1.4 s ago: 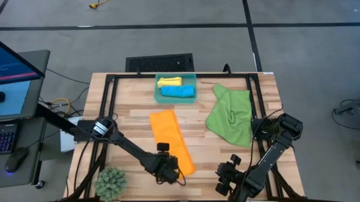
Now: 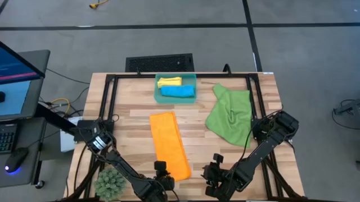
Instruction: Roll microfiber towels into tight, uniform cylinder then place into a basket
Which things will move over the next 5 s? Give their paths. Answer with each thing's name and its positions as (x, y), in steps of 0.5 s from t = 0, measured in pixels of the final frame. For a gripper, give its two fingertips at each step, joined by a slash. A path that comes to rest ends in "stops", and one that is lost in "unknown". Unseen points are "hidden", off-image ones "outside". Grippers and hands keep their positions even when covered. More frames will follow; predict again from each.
orange microfiber towel: (170, 146) (170, 147) (169, 149) (169, 149) (169, 149) (169, 148) (172, 155) (175, 162) (175, 169) (174, 164) (174, 159)
robot's left gripper: (170, 173)/(170, 178) (167, 180)/(167, 184) (164, 185)/(164, 190) (162, 184)/(161, 188) (163, 181)/(163, 185) (164, 181)/(164, 181) (167, 189)/(167, 189) (168, 196)/(168, 196) (165, 201)/(165, 201) (161, 172)/(161, 172) (162, 158)/(162, 158)
robot's right gripper: (201, 175)/(202, 168) (197, 180)/(197, 172) (189, 183)/(188, 175) (185, 184)/(183, 177) (187, 182)/(185, 175) (186, 179)/(185, 175) (188, 185)/(188, 185) (190, 192)/(190, 192) (192, 199)/(192, 199) (186, 169)/(186, 169) (184, 157)/(184, 157)

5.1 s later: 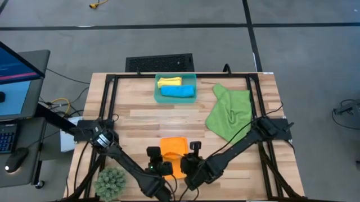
orange microfiber towel: (174, 158) (174, 156) (174, 153) stops
robot's left gripper: (161, 155)/(161, 155) (159, 146)/(159, 146) (158, 146)/(158, 146) (159, 142)/(160, 146) (156, 144)/(157, 149) (157, 163)/(158, 170) (165, 172)/(166, 179) (167, 171)/(168, 177) (164, 167)/(165, 173) stops
robot's right gripper: (184, 155)/(184, 154) (184, 145)/(184, 144) (183, 143)/(184, 141) (184, 144)/(185, 138) (193, 147)/(193, 141) (201, 166)/(200, 160) (209, 161)/(210, 156) (203, 166)/(204, 161) (192, 170)/(191, 165) (188, 168)/(187, 163) (186, 168)/(185, 162)

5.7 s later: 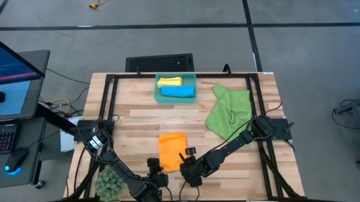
orange microfiber towel: (173, 152) (177, 155) (178, 166) (184, 166) (188, 165) (192, 165) (194, 163) (194, 161) (194, 159) stops
robot's left gripper: (162, 167)/(162, 172) (161, 170)/(161, 170) (162, 182)/(162, 182) (163, 176)/(163, 177) (171, 165)/(171, 165) (176, 161)/(176, 162) stops
robot's right gripper: (186, 167)/(186, 163) (186, 175)/(186, 174) (188, 186)/(188, 185) (187, 191)/(187, 191) (188, 190)/(188, 190) (189, 190)/(189, 189) (195, 190)/(195, 184) (197, 196)/(196, 191) (192, 189)/(190, 183) (194, 175)/(193, 168) (196, 175)/(196, 168)

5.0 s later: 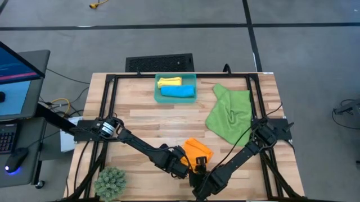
orange microfiber towel: (195, 157) (194, 157) (193, 157) (192, 157) (192, 157) (192, 157) (192, 157) (193, 161) (194, 166) (194, 170) (195, 175)
robot's left gripper: (175, 161)/(175, 161) (173, 158)/(175, 162) (170, 157)/(172, 163) (167, 163)/(168, 170) (178, 163)/(177, 170) (179, 163)/(177, 169) (177, 157)/(176, 163) (176, 161)/(176, 163) (172, 181)/(172, 182) (178, 174)/(178, 175) (178, 170)/(178, 170)
robot's right gripper: (196, 175)/(196, 168) (196, 171)/(196, 170) (197, 174)/(197, 173) (197, 175)/(197, 174) (197, 175)/(197, 174) (197, 175)/(197, 174) (197, 175)/(197, 174) (198, 178)/(198, 178) (198, 192)/(197, 191) (195, 200)/(195, 199) (194, 195)/(194, 194)

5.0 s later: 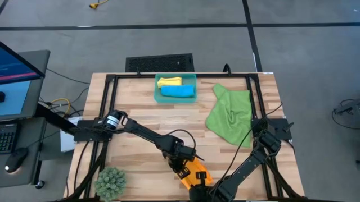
robot's right gripper: (194, 195)/(194, 194) (197, 191)/(197, 189) (198, 191)/(199, 185) (204, 193)/(204, 188) outside/(208, 199) (196, 197)/(195, 191) (196, 199)/(194, 189) (197, 191)/(196, 183) (198, 189)/(198, 180) (198, 188)/(199, 179) (198, 184)/(199, 183)

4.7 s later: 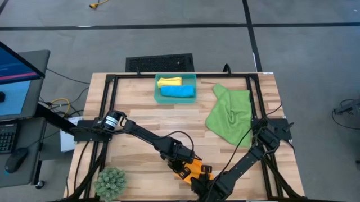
orange microfiber towel: (193, 172) (195, 172) (196, 172) (196, 173) (197, 173) (197, 173) (197, 173) (198, 174) (201, 176) (199, 180) (197, 184)
robot's left gripper: (177, 170)/(178, 171) (180, 171)/(180, 172) (182, 172)/(183, 173) (181, 172)/(182, 176) (176, 173)/(176, 179) (180, 181)/(178, 187) (185, 174)/(183, 179) (187, 170)/(186, 175) (182, 184)/(182, 184) (179, 195)/(179, 196) (183, 182)/(184, 182)
robot's right gripper: (198, 189)/(198, 181) (199, 184)/(199, 183) (199, 184)/(199, 183) (200, 186)/(200, 185) (205, 187)/(205, 186) (205, 187)/(205, 186) (205, 187)/(205, 186) (205, 188)/(205, 187) (207, 195)/(207, 194) outside outside

